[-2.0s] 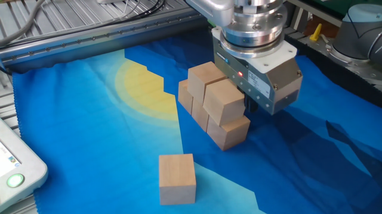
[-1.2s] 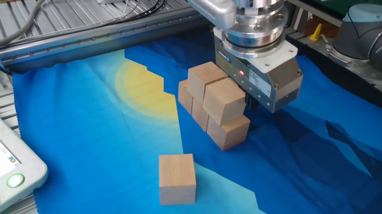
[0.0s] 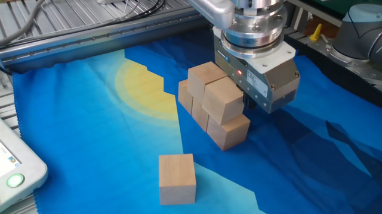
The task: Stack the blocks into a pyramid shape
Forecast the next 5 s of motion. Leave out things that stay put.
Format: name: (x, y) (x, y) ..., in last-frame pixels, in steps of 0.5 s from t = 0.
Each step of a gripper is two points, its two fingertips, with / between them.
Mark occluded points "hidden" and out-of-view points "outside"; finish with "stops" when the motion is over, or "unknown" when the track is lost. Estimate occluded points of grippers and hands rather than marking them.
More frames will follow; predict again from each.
gripper: (253, 101)/(251, 99) (248, 107)/(246, 105) (239, 110)/(237, 108) (239, 106)/(237, 103) (239, 105)/(237, 103) (241, 107)/(239, 105) (242, 106)/(240, 103) (223, 110)/(220, 108) (196, 109)/(193, 107) (200, 99)/(198, 97) (203, 96)/(201, 94)

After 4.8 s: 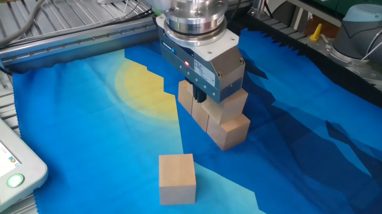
gripper: (202, 96)/(200, 94) (205, 95)/(202, 93) (207, 94)/(205, 92) (209, 94)/(206, 92) (210, 94)/(207, 92) (211, 94)/(208, 92) (211, 94)/(208, 92) (212, 95)/(210, 93) (214, 98)/(211, 96) (211, 99)/(208, 97) (203, 103)/(200, 100)

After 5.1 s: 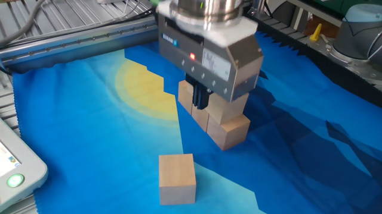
gripper: (203, 103)/(200, 101) (209, 106)/(207, 104) (209, 90)/(206, 87) (207, 83)/(205, 80) (213, 82)/(211, 80) (201, 97)/(199, 94) (170, 162)/(162, 139) (168, 198)/(162, 136) (153, 191)/(158, 133) (161, 184)/(166, 140) (153, 178)/(155, 146)

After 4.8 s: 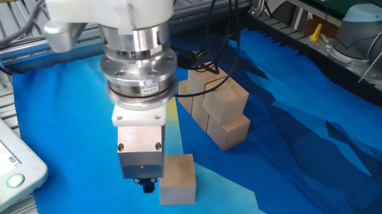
wooden cube block: (225, 100) (225, 100) (225, 100) (225, 100) (225, 100) (225, 100) (226, 100) (229, 101) (231, 101) stops
gripper: (154, 183)/(158, 143) (160, 175)/(162, 144) (166, 177)/(167, 145) (165, 180)/(166, 148) (165, 179)/(167, 146) (170, 183)/(171, 150) (172, 188)/(172, 155) (180, 190)/(179, 157) (177, 184)/(177, 162) (178, 172)/(179, 169) (178, 170)/(178, 167)

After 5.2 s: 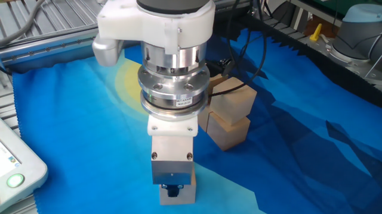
gripper: (178, 169)/(178, 165) (171, 162)/(171, 159) (172, 144)/(171, 141) (156, 121)/(155, 117) (150, 117)/(148, 113) (157, 122)/(156, 119) (152, 130)/(151, 127) (155, 126)/(153, 123) (150, 136)/(148, 132) (155, 136)/(153, 132) (192, 107)/(190, 104)

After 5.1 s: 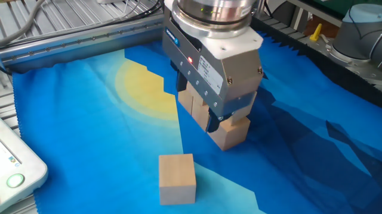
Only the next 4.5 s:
gripper: (196, 105)/(194, 102) (211, 145)/(163, 100) (200, 133)/(168, 98) (189, 119)/(187, 116) (198, 123)/(195, 120) (198, 120)/(195, 117) (203, 117)/(200, 113) (236, 109)/(233, 106) (251, 121)/(248, 119) (253, 111)/(250, 109)

